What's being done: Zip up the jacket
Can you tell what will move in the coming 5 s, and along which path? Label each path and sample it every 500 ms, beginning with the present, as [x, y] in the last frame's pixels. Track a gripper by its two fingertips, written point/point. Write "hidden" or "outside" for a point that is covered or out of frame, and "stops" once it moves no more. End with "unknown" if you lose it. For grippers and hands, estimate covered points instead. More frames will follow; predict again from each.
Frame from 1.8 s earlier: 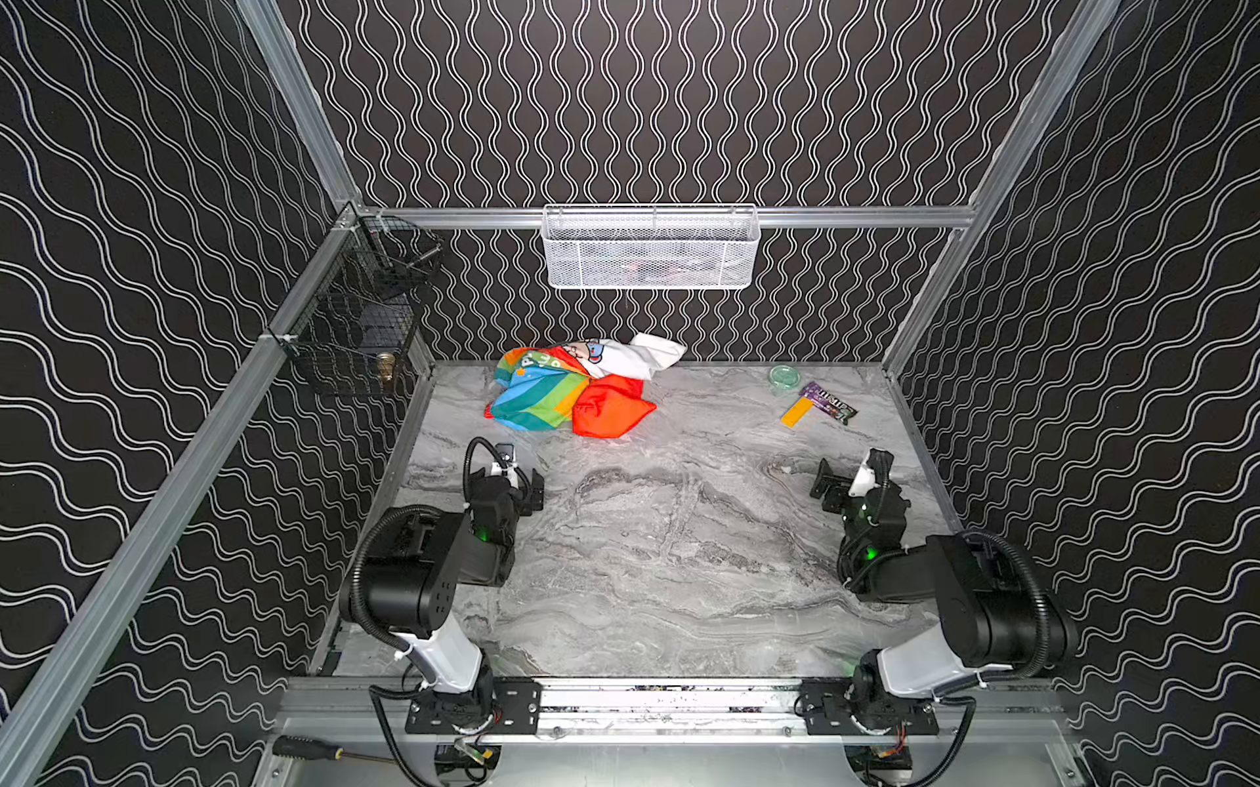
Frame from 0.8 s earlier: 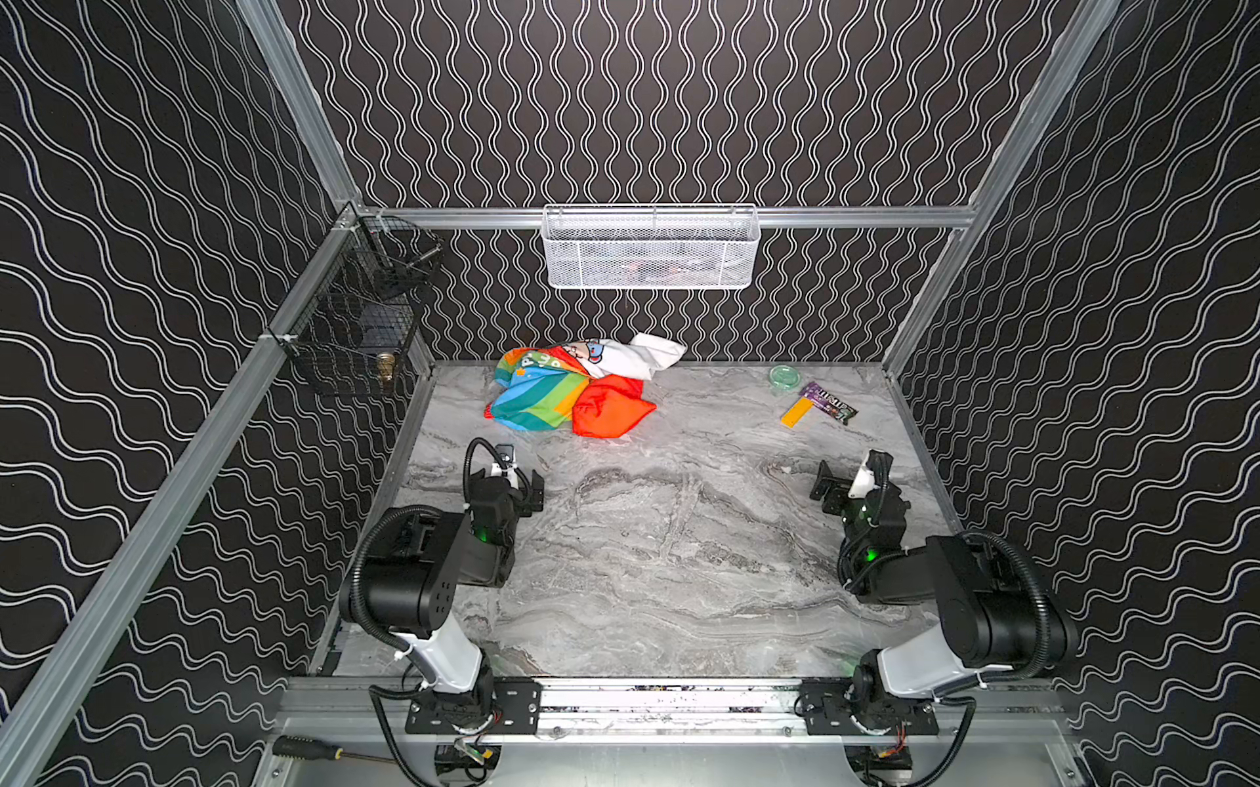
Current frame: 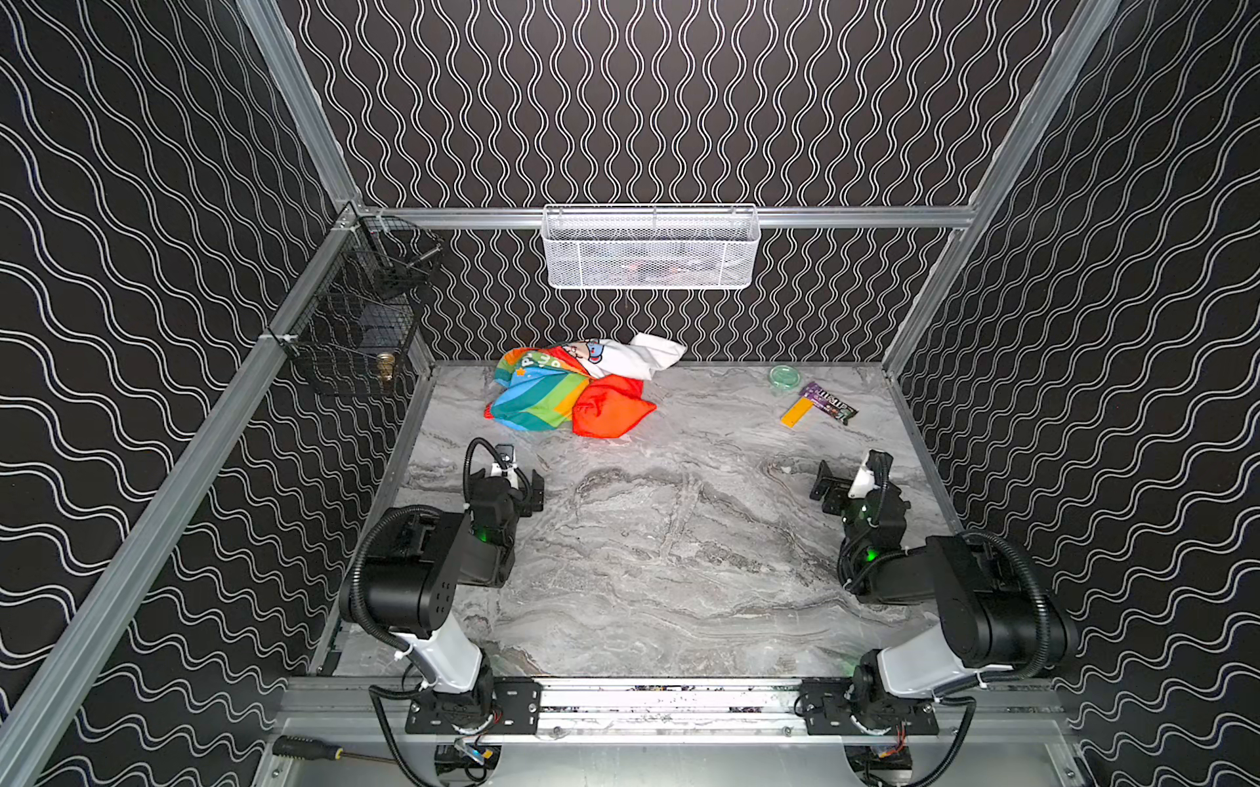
robot's left gripper: [486, 472]/[532, 472] [487, 472]/[533, 473] [485, 472]/[531, 472] [473, 425]/[522, 419] [486, 420]/[533, 408] [546, 441]/[577, 429] [570, 431]/[595, 421] [594, 425]/[595, 425] [577, 417]/[598, 410] [573, 425]/[597, 420] [589, 417]/[589, 417]
robot's right gripper: [825, 464]/[873, 472] [825, 464]/[873, 472] [826, 462]/[875, 471] [855, 425]/[907, 442] [855, 413]/[902, 436] [804, 437]/[834, 455] [759, 465]/[788, 479] [759, 472]/[783, 483] [753, 471]/[782, 484] [718, 470]/[750, 481] [714, 470]/[742, 480]

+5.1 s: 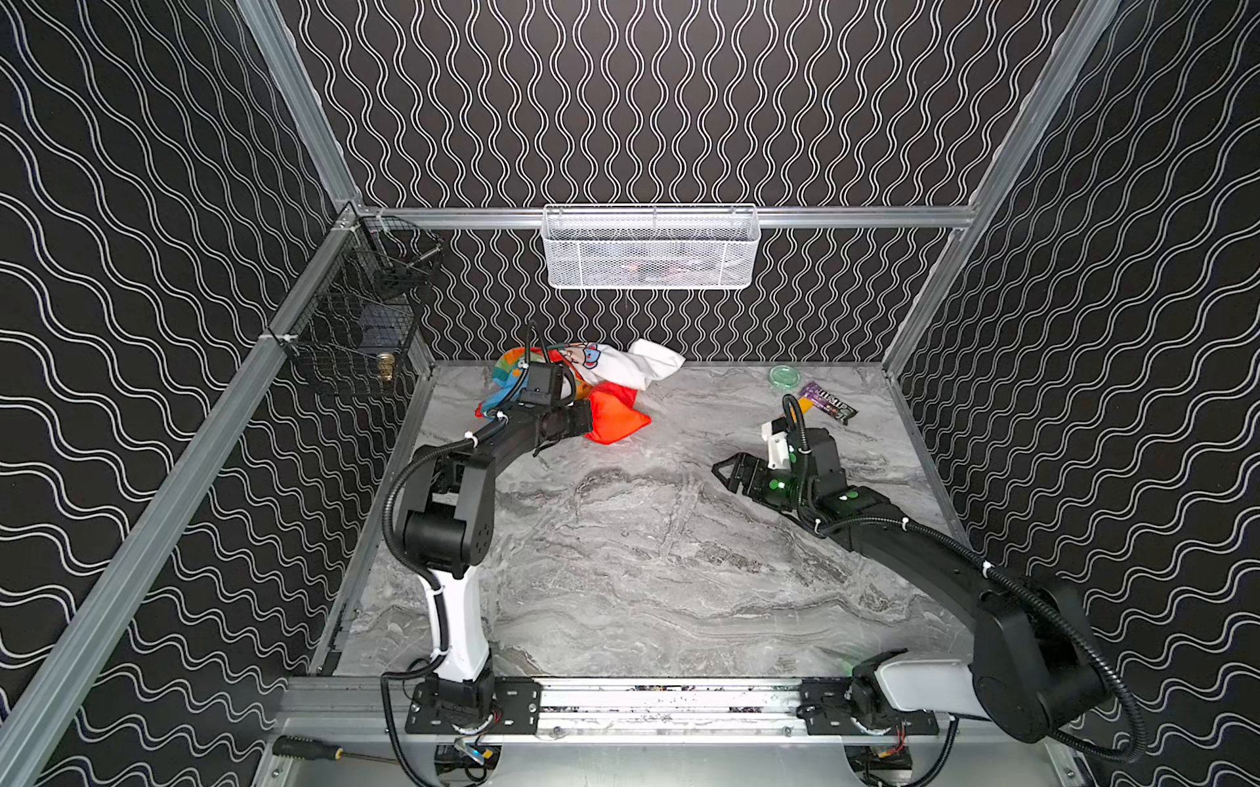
rainbow and white jacket: [581, 390] [600, 409] [627, 432] [644, 451] [652, 453] [654, 454] [652, 454] [649, 450] [667, 453] [714, 467] [726, 463]
robot's left gripper: [588, 419]/[588, 419] [629, 429]/[630, 429] [683, 440]/[683, 440] [688, 440]/[708, 447] [633, 466]/[663, 476] [630, 486]/[658, 494] [642, 475]/[643, 475] [619, 448]/[619, 448] [616, 454]/[617, 454] [612, 452]/[640, 457] [651, 466]/[680, 481]
robot's right gripper: [713, 469]/[742, 480] [712, 469]/[742, 481] [708, 470]/[737, 482] [708, 472]/[726, 477] [718, 483]/[750, 494] [696, 501]/[729, 510] [713, 498]/[713, 498] [734, 454]/[735, 454] [786, 385]/[786, 385] [783, 328]/[784, 328] [716, 334]/[717, 334]

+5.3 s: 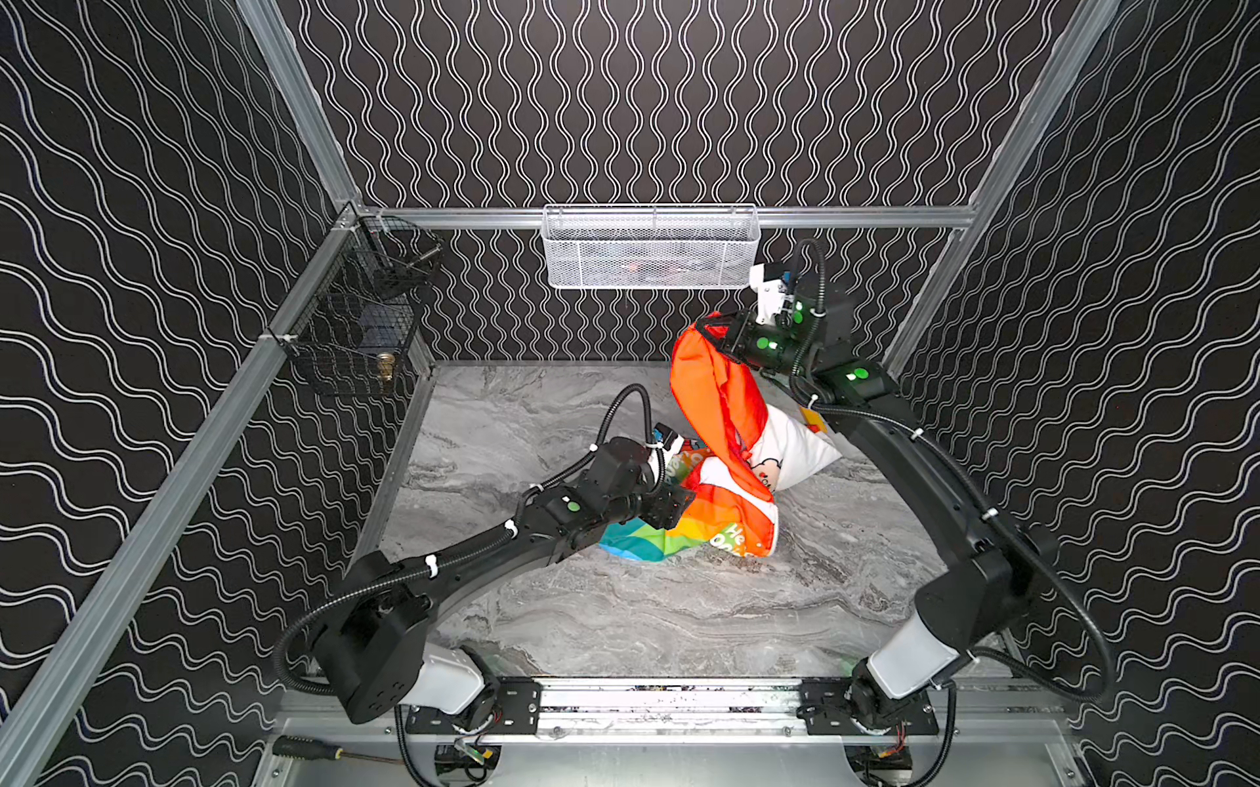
rainbow and white jacket: [727, 458] [710, 467] [701, 475] [699, 482] [703, 484] [688, 486] [680, 485] [674, 483] [667, 482] [660, 477] [653, 472]
robot's left gripper: [662, 476]/[693, 494] [648, 480]/[678, 497] [653, 494]/[683, 510] [668, 509]/[696, 524] [696, 503]/[696, 503] [689, 462]/[689, 462] [622, 430]/[622, 430] [602, 413]/[602, 413] [597, 417]/[598, 417] [595, 397]/[595, 397] [577, 404]/[601, 405]
robot's right gripper: [698, 325]/[698, 325] [641, 353]/[641, 353] [643, 359]/[668, 365] [745, 440]/[774, 449] [737, 505]/[762, 515] [725, 486]/[730, 488] [715, 448]/[715, 449] [684, 437]/[684, 437] [674, 429]/[674, 429] [698, 412]/[713, 420] [714, 457]/[737, 466]

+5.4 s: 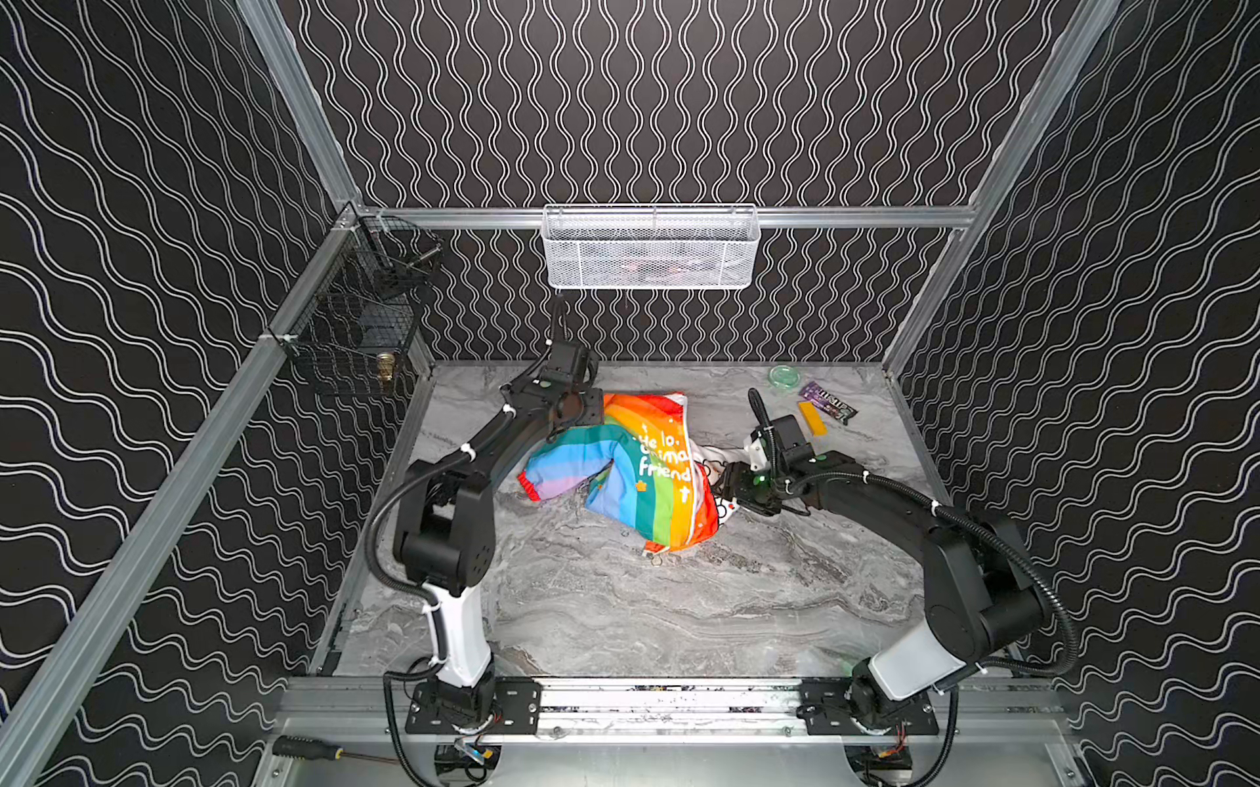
rainbow and white jacket: [648, 468] [648, 468] [648, 468] [654, 472] [667, 472] [680, 472] [693, 472] [695, 472] [695, 478] [681, 479] [666, 480]
robot's left gripper: [570, 411]/[597, 409] [610, 478]/[637, 479] [633, 501]/[652, 501] [606, 490]/[627, 488] [589, 477]/[616, 475] [592, 492]/[619, 489] [635, 492]/[639, 492] [655, 463]/[656, 463] [659, 455]/[660, 455] [645, 450]/[646, 449] [616, 447]/[617, 446]
robot's right gripper: [712, 491]/[735, 499] [717, 504]/[730, 509] [726, 503]/[727, 503] [733, 476]/[733, 476] [738, 444]/[738, 444] [741, 449]/[743, 451] [735, 445]/[755, 456] [746, 445]/[770, 456] [750, 463]/[773, 473] [727, 531]/[752, 538] [736, 527]/[737, 527]

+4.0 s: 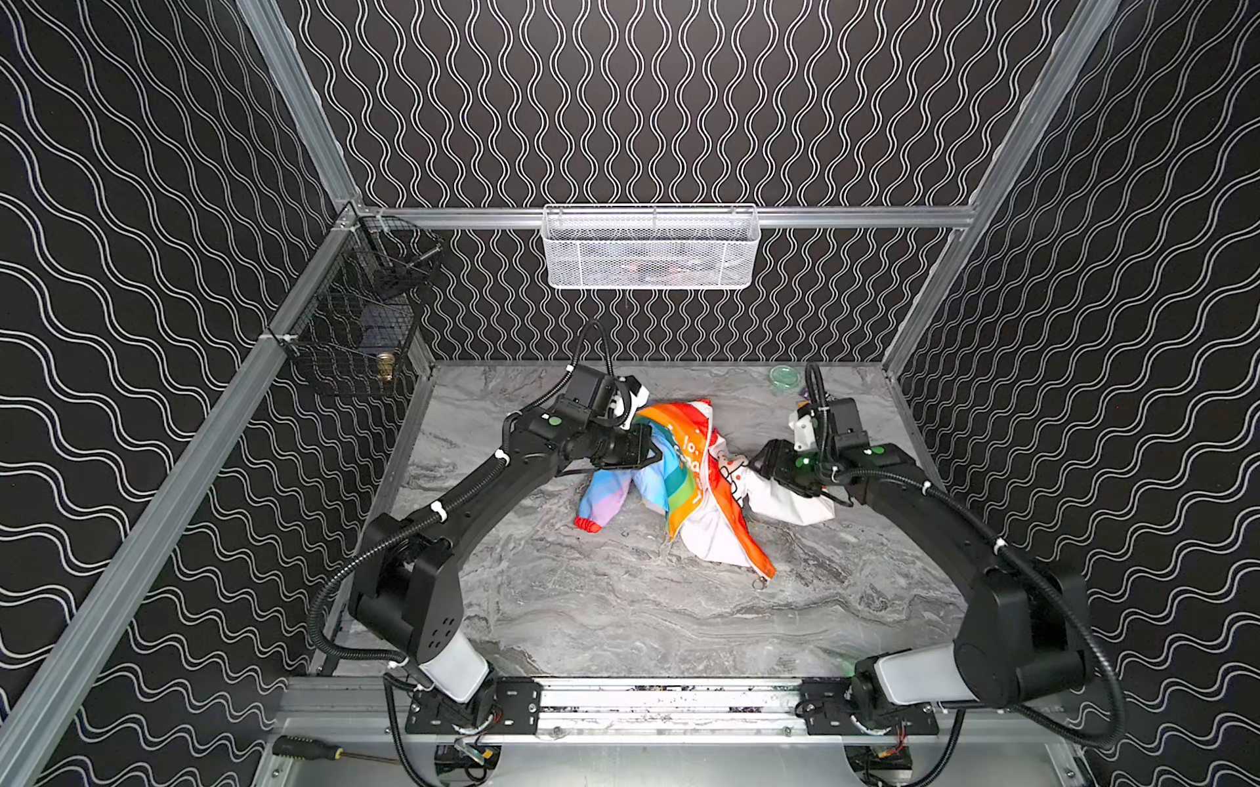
rainbow and white jacket: [695, 478] [681, 479] [666, 480] [653, 483] stops
robot's left gripper: [659, 455]/[660, 455] [645, 450]/[646, 449] [616, 447]/[617, 446] [589, 468]/[590, 468] [581, 487]/[581, 487] [563, 483]/[578, 479] [577, 480]/[603, 475] [680, 526]/[706, 526] [711, 551]/[735, 546] [724, 537]/[734, 535] [724, 528]/[725, 528]
robot's right gripper: [750, 463]/[773, 473] [727, 531]/[752, 538] [736, 527]/[737, 527] [730, 511]/[730, 511] [724, 502]/[725, 502] [700, 500]/[711, 503] [723, 472]/[748, 482] [748, 478]/[771, 491] [743, 487]/[765, 502] [739, 489]/[758, 503] [749, 485]/[749, 485]

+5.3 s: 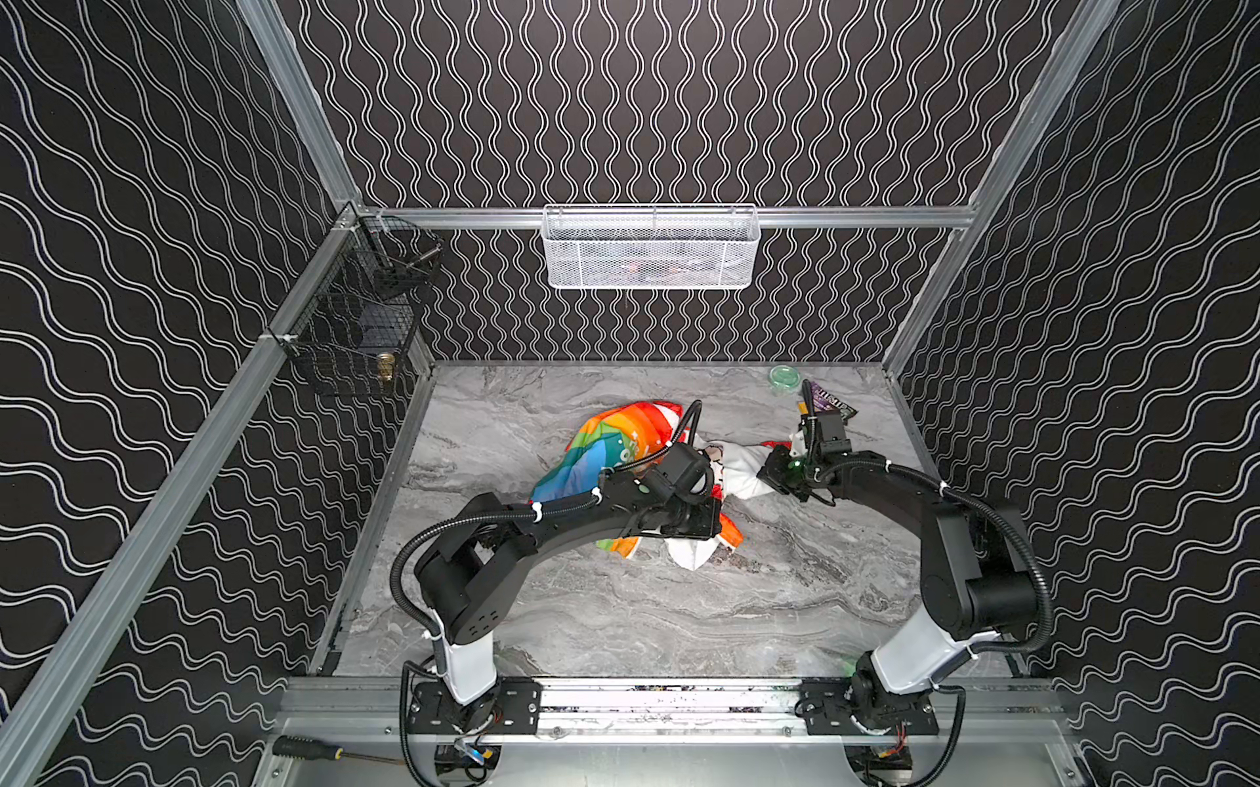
rainbow and white jacket: [648, 480] [654, 481] [662, 485] [665, 488] [665, 488] [668, 486] [679, 479] stops
robot's left gripper: [719, 527]/[720, 527] [695, 539]/[695, 539] [669, 566]/[669, 566] [664, 572]/[664, 572] [664, 571]/[665, 571] [665, 568]/[666, 568] [672, 556]/[673, 556] [661, 562]/[681, 563] [678, 548]/[701, 559] [674, 552]/[696, 571] [682, 548]/[683, 549]
robot's right gripper: [759, 475]/[759, 475] [774, 469]/[774, 469] [773, 458]/[793, 470] [706, 427]/[728, 434] [685, 439]/[703, 445] [681, 444]/[692, 448] [707, 422]/[708, 423] [708, 417]/[710, 417] stops

